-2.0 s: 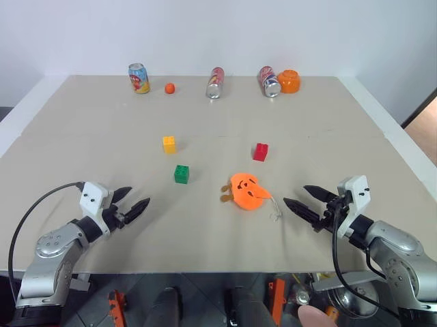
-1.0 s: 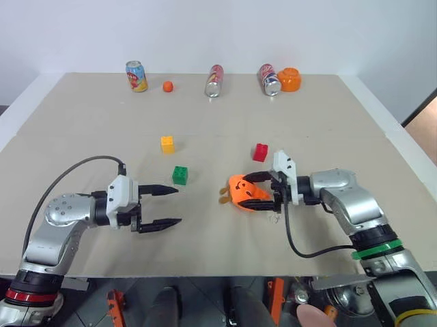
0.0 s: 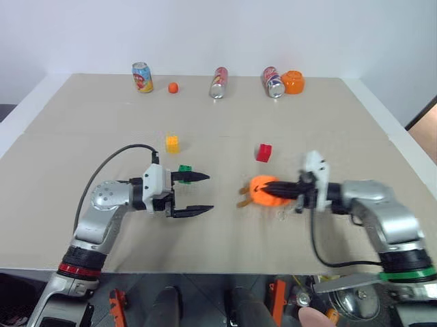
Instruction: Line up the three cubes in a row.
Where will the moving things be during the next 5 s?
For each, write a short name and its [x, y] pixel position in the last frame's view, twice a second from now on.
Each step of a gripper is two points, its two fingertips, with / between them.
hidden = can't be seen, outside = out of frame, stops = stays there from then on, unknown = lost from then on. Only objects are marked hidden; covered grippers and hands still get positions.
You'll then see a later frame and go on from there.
orange felt pumpkin ornament: [266, 191] [349, 177] [363, 181] [362, 180] [361, 178] stops
red cube: [264, 153] [260, 152] [259, 151] [258, 151] [256, 151] [255, 151] [255, 151] [253, 149] [252, 172] [242, 181] [242, 187]
left gripper: [210, 177]/[214, 206] [221, 183]/[222, 212] [222, 181]/[223, 211] [212, 181]/[215, 209] [202, 180]/[208, 208] [200, 180]/[207, 207] [200, 180]/[207, 208] [192, 175]/[200, 201] [187, 178]/[194, 203] [183, 181]/[188, 208] [179, 182]/[184, 209]
right gripper: [264, 184]/[261, 189] [347, 160]/[345, 168] [343, 135]/[351, 146] [309, 140]/[304, 155] [274, 146]/[257, 163] [266, 146]/[249, 161] [263, 143]/[246, 157] [260, 145]/[248, 155] [257, 169]/[251, 180] [246, 177]/[241, 189] [247, 181]/[243, 195]

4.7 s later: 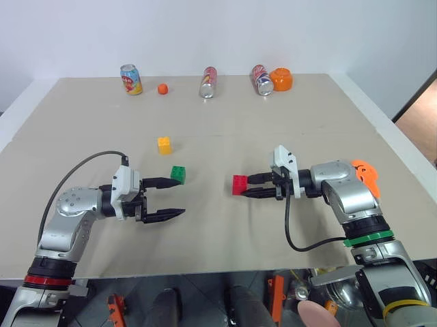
orange felt pumpkin ornament: [359, 178] [359, 178] [358, 178] [356, 178] [355, 177] [354, 178] [353, 178] [345, 174] hidden hidden hidden
red cube: [240, 185] [244, 188] [247, 189] [242, 190] [237, 191] [234, 193] stops
left gripper: [182, 183]/[186, 210] [178, 182]/[182, 209] [174, 181]/[180, 206] [173, 180]/[179, 206] [171, 179]/[177, 205] [169, 178]/[176, 204] [161, 177]/[169, 201] [132, 171]/[145, 189] [144, 171]/[155, 188] [163, 170]/[171, 187] [172, 168]/[180, 182]
right gripper: [244, 180]/[240, 193] [249, 181]/[245, 195] [251, 183]/[248, 198] [246, 184]/[243, 199] [242, 185]/[239, 201] [250, 184]/[249, 203] [270, 172]/[270, 197] [254, 126]/[245, 151] [237, 145]/[231, 172] [237, 149]/[230, 177] [239, 148]/[231, 176]

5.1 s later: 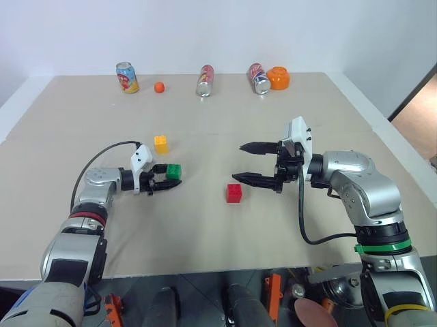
orange felt pumpkin ornament: hidden hidden hidden [350, 175] [347, 174] [343, 172] [340, 170] [336, 169] [330, 166] [326, 164] [320, 161]
red cube: [234, 193] [233, 193] [233, 193] [233, 192] [231, 192] [228, 191] [225, 191] [222, 190] [217, 190] [214, 190] [209, 189]
green cube: [173, 173] [170, 174] [192, 184] [205, 187] [203, 187] [198, 188] [196, 189] [193, 190] [187, 191] [184, 191] [179, 191]
yellow cube: [160, 144] [160, 144] [160, 144] [160, 144] [158, 145] [155, 145] [152, 146] [149, 147] [143, 149] [139, 150] [133, 151]
left gripper: [173, 167]/[182, 181] [170, 171]/[178, 183] [191, 180]/[199, 193] [205, 183]/[212, 197] [203, 183]/[210, 197] [198, 185]/[205, 198] [195, 185]/[202, 199] [194, 183]/[200, 202] [190, 181]/[195, 205] [187, 182]/[192, 205] [181, 181]/[186, 204]
right gripper: [239, 148]/[231, 176] [239, 144]/[231, 172] [239, 151]/[233, 179] [244, 165]/[240, 195] [250, 173]/[248, 204] [252, 172]/[250, 203] [252, 171]/[249, 201] [251, 170]/[249, 201] [250, 168]/[248, 198] stops

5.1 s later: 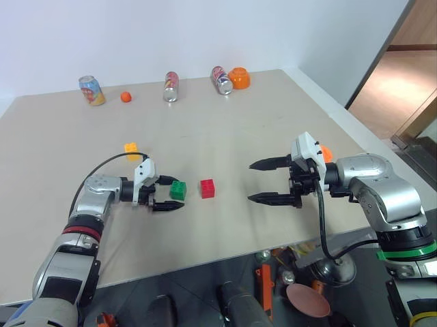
orange felt pumpkin ornament: [318, 161] [319, 162] [320, 162] [323, 163] [328, 166] [330, 167] [335, 169] stops
red cube: [208, 189] [207, 192] [207, 193] [211, 193] [216, 193] [218, 193] stops
green cube: [178, 191] [176, 189] [176, 192] [180, 192] [185, 191] [188, 191] [192, 189] [190, 192] [189, 193] [190, 196] [190, 191]
yellow cube: [132, 151] [129, 153] [129, 153] [133, 152] [140, 151] [142, 150] stops
left gripper: [180, 181]/[184, 204] [176, 185]/[181, 199] [171, 191]/[175, 203] [172, 192]/[177, 205] [178, 190]/[184, 202] [180, 189]/[186, 201] [185, 189]/[190, 200] [184, 192]/[188, 202] [183, 193]/[187, 204] [184, 195]/[188, 206] [184, 190]/[188, 202]

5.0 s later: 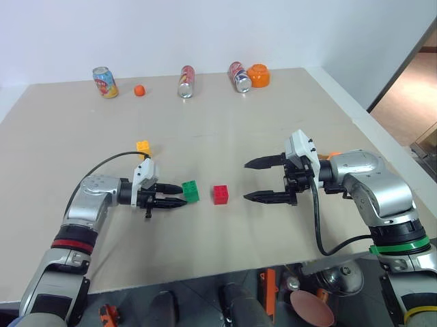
left gripper: [184, 190]/[188, 202] [183, 194]/[186, 206] [184, 194]/[185, 209] [172, 191]/[174, 211] [158, 189]/[160, 212] [141, 166]/[152, 186] [127, 164]/[145, 177] [123, 157]/[145, 167] [130, 151]/[151, 161] [136, 148]/[156, 158] [137, 152]/[159, 160]
right gripper: [244, 166]/[243, 196] [244, 166]/[243, 196] [245, 168]/[244, 198] [245, 166]/[245, 196] [245, 163]/[245, 194] [236, 151]/[234, 182] [228, 145]/[223, 175] [226, 141]/[217, 171] [228, 138]/[216, 168] [231, 137]/[219, 166] [231, 136]/[220, 166]

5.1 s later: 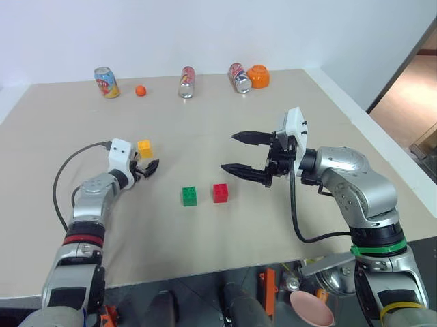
yellow cube: [145, 149] [144, 149] [144, 149] [145, 148] [147, 143] [164, 143] [158, 174] [153, 188] [152, 197] [153, 201] [153, 201]
left gripper: [137, 153]/[159, 160] [136, 151]/[159, 156] [138, 148]/[160, 151] [140, 147]/[160, 150] [141, 144]/[154, 147] [159, 143]/[170, 151] [154, 171]/[163, 183] [149, 183]/[156, 197] [149, 192]/[155, 206] [150, 192]/[155, 212] [154, 187]/[156, 215]
right gripper: [231, 136]/[221, 166] [230, 136]/[220, 165] [230, 136]/[219, 165] [230, 136]/[220, 165] [232, 139]/[223, 168] [236, 154]/[231, 186] [237, 164]/[235, 197] [238, 169]/[236, 202] [239, 166]/[237, 200] [240, 164]/[237, 196] [240, 161]/[237, 195]

